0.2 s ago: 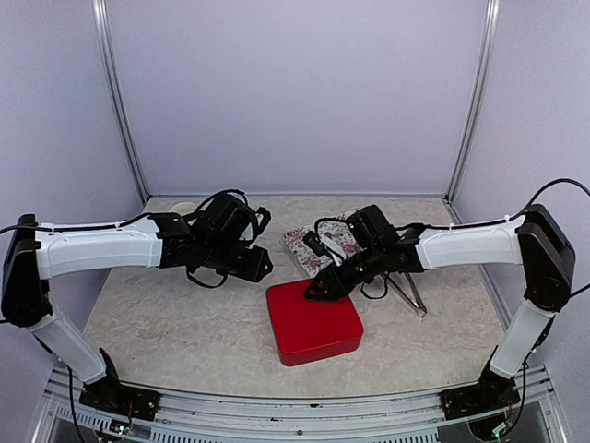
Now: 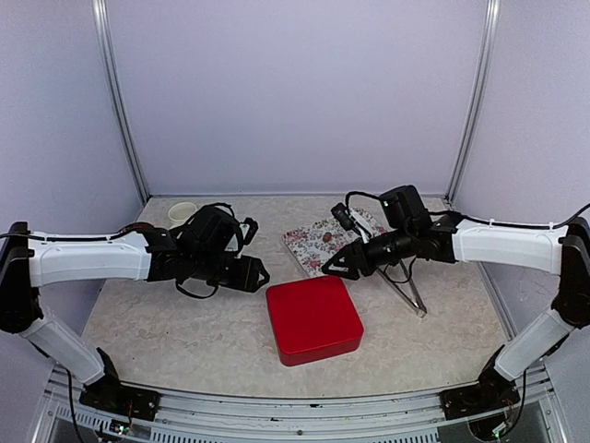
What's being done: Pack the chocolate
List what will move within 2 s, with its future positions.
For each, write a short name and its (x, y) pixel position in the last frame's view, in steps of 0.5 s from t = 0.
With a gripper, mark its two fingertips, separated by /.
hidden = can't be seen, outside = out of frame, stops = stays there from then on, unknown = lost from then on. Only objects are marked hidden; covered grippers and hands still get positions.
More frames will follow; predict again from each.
red square box with lid: (313, 319) (302, 321) (294, 322) stops
robot's left gripper: (251, 277)/(269, 280) (258, 303)/(278, 303) (255, 295)/(275, 291) (221, 245)/(248, 237) (176, 234)/(205, 222)
robot's right gripper: (323, 271)/(333, 264) (344, 325)/(356, 321) (327, 332)/(341, 328) (351, 261)/(377, 255) (392, 252)/(421, 255)

